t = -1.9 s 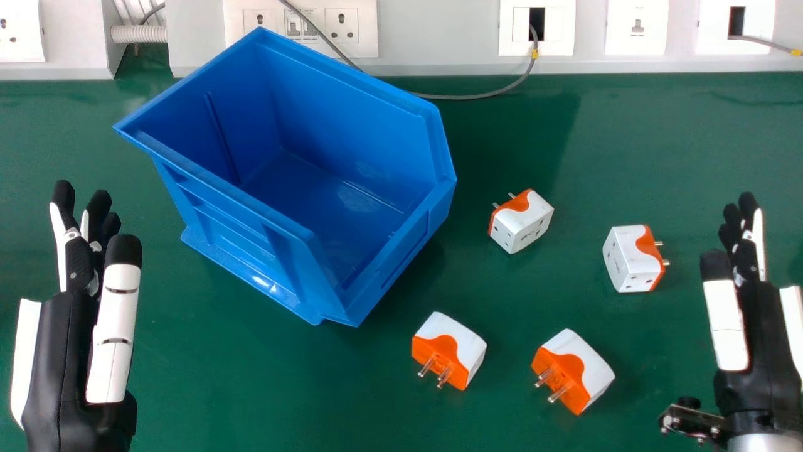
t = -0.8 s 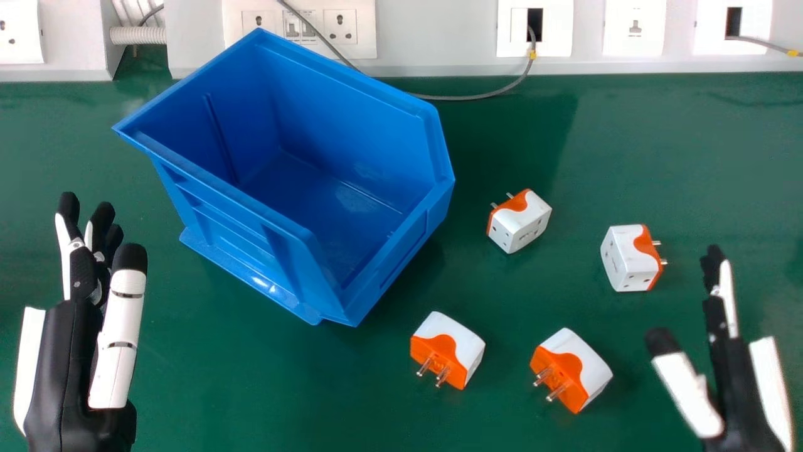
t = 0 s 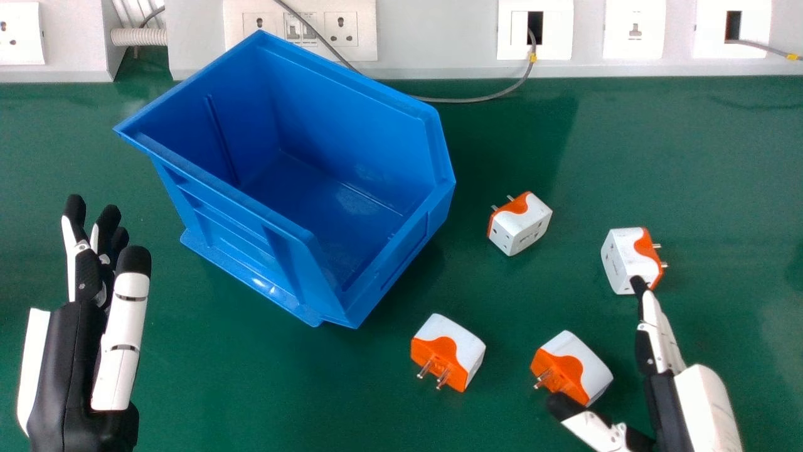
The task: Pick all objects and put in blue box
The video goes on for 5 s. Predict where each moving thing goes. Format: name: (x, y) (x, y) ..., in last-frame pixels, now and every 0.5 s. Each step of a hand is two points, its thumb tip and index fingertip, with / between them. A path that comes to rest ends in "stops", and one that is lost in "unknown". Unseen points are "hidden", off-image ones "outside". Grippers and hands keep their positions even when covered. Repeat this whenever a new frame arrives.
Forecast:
white and orange plug adapter: (572, 372) (570, 372) (566, 370) (577, 375) (587, 382) (581, 377) (573, 374) (568, 370) (557, 363) (546, 362) (542, 358)
white and orange plug adapter: (448, 352) (448, 352) (448, 352) (457, 354) (462, 358) (457, 355) (450, 354) (446, 352) (439, 353) (428, 354) (424, 352)
white and orange plug adapter: (632, 261) (630, 261) (626, 264) (642, 269) (652, 273) (645, 268) (634, 265) (628, 263) (620, 262) (606, 259) (601, 256)
blue plastic bin: (299, 178) (299, 178) (301, 182) (315, 182) (322, 182) (316, 181) (305, 182) (299, 182) (290, 185) (275, 187) (272, 187)
left robot hand: (134, 251)/(75, 198) (130, 255)/(73, 203) (130, 254)/(72, 201) (123, 252)/(66, 198) stops
right robot hand: (555, 402)/(636, 280) (522, 421)/(598, 294) (511, 398)/(586, 276) (518, 405)/(575, 296) (556, 441)/(601, 327) (585, 451)/(630, 340) (576, 441)/(621, 329) (565, 415)/(611, 307) (556, 407)/(600, 298) (540, 449)/(578, 330) (522, 432)/(556, 314)

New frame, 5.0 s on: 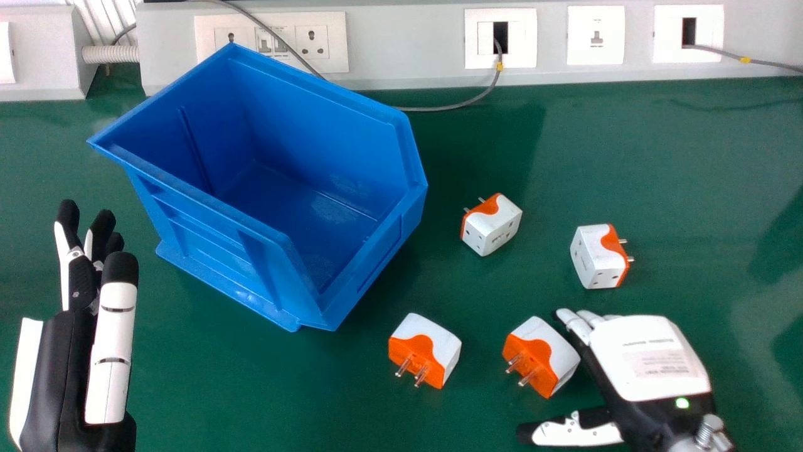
white and orange plug adapter: (542, 358) (543, 337) (543, 316) (537, 342) (531, 367) (530, 379) (550, 340) (508, 272) (385, 174) (331, 145) (343, 169)
white and orange plug adapter: (424, 352) (425, 353) (427, 354) (430, 353) (434, 352) (437, 352) stops
white and orange plug adapter: (601, 256) (603, 253) (605, 250) (610, 249) (615, 248) (619, 247) hidden hidden (625, 246) stops
blue plastic bin: (272, 187) (273, 187) (274, 187) (278, 185) (282, 183) (285, 182) (285, 182) (285, 181) (287, 175) stops
left robot hand: (122, 256)/(69, 203) (120, 257)/(67, 204) (119, 259)/(65, 205) (123, 257)/(65, 201) (126, 255)/(64, 197) (130, 253)/(64, 194) (133, 252)/(66, 194) (138, 251)/(69, 193) (141, 250)/(72, 194) (135, 254)/(69, 198) (135, 257)/(68, 199)
right robot hand: (522, 432)/(556, 314) (511, 386)/(548, 286) (499, 340)/(541, 257) (493, 366)/(526, 291) (487, 391)/(510, 326) (485, 405)/(501, 344) (501, 372)/(518, 299) (459, 311)/(472, 231) (343, 221)/(344, 141) (301, 191)/(293, 118) (317, 209)/(302, 133)

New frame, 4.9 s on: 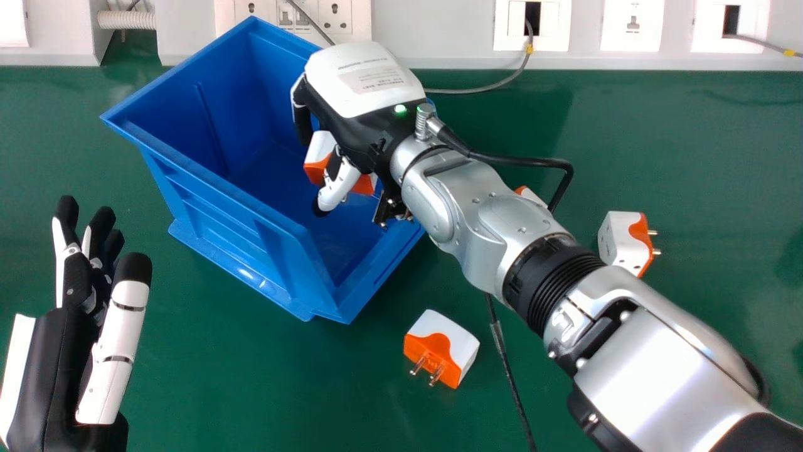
white and orange plug adapter: (341, 163) (350, 191) (350, 214) (345, 216) (339, 221) stops
white and orange plug adapter: (442, 349) (442, 349) (442, 349) (442, 349) (437, 351) (438, 352) (439, 352) (439, 352) (438, 352) (437, 343) (438, 325)
left robot hand: (134, 257)/(68, 200) (139, 253)/(71, 195) (143, 249)/(74, 192) (141, 243)/(75, 188) (153, 234)/(87, 178) (156, 236)/(90, 180) (152, 238)/(87, 182) (142, 236)/(80, 181) (136, 235)/(75, 180) (134, 236)/(73, 180) (130, 238)/(71, 183)
right robot hand: (319, 208)/(305, 141) (309, 209)/(292, 101) (300, 209)/(281, 65) (315, 219)/(307, 21) (406, 291)/(443, 89) (419, 377)/(456, 193) (409, 429)/(440, 264) (410, 431)/(437, 285) (415, 430)/(434, 296) (412, 406)/(430, 283) (409, 371)/(428, 269)

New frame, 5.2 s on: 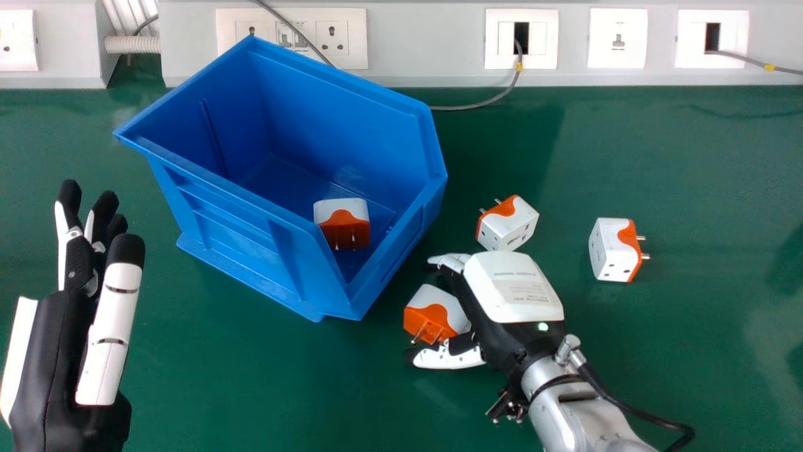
white and orange plug adapter: (341, 225) (344, 224) (345, 223) (345, 221) (345, 221) (345, 220) (346, 218) (346, 216) (347, 216) (348, 214) (354, 206)
white and orange plug adapter: (438, 318) (440, 315) (426, 335) (438, 355) (450, 299) (448, 224) (388, 159) (335, 158) (335, 167) (341, 175) hidden
blue plastic bin: (292, 178) (294, 178) (295, 178) (295, 175) (295, 175) (295, 174) (295, 171) (294, 168) (294, 168) (295, 166) (299, 164)
left robot hand: (128, 239)/(70, 183) (129, 233)/(69, 178) (131, 232)/(70, 176) (131, 228)/(70, 173) (130, 228)/(70, 173) (128, 233)/(69, 179) (122, 249)/(61, 196) (119, 254)/(57, 200) (115, 261)/(53, 204) (121, 265)/(53, 204) (126, 263)/(57, 201)
right robot hand: (408, 357)/(427, 264) (417, 356)/(432, 280) (408, 381)/(420, 305) (420, 406)/(432, 325) (432, 352)/(442, 268) (430, 278)/(438, 190) (377, 215)/(380, 122) (336, 208)/(325, 126) (346, 211)/(324, 139) (359, 211)/(331, 143) (338, 204)/(322, 110)

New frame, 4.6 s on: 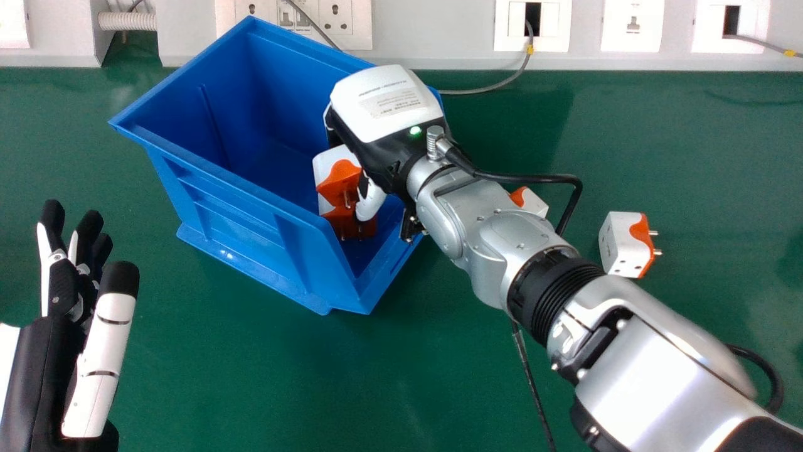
white and orange plug adapter: (349, 213) (355, 204) (360, 197) stops
left robot hand: (122, 266)/(53, 203) (127, 262)/(58, 201) (135, 254)/(67, 195) (155, 236)/(85, 181) (159, 235)/(92, 184) (148, 238)/(82, 187) (138, 245)/(73, 195) (132, 248)/(69, 198) (128, 248)/(67, 197) (125, 247)/(65, 197) (122, 246)/(60, 196)
right robot hand: (361, 211)/(333, 144) (332, 202)/(319, 101) (309, 179)/(315, 53) (322, 121)/(356, 0) (389, 153)/(442, 8) (505, 179)/(572, 41) (574, 205)/(643, 87) (583, 244)/(655, 146) (581, 263)/(657, 178) (586, 265)/(666, 187) (593, 265)/(658, 195)

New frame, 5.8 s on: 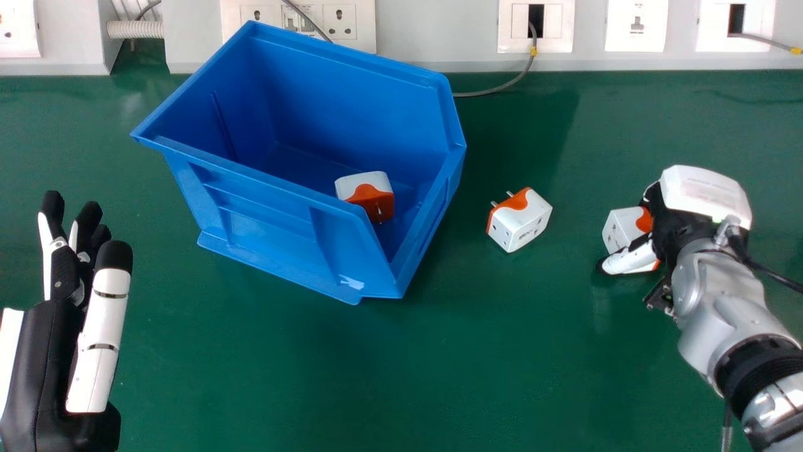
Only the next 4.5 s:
white and orange plug adapter: (634, 240) (634, 230) (635, 220) (593, 176) (541, 123) (459, 86) (358, 91) (324, 121) (336, 146) (348, 172)
right robot hand: (604, 266)/(644, 207) (606, 263)/(638, 200) (608, 260)/(632, 192) (570, 223)/(588, 144) (523, 177)/(535, 85) (449, 144)/(451, 47) (360, 146)/(347, 55) (331, 166)/(307, 76) (336, 176)/(307, 77) (342, 186)/(306, 79)

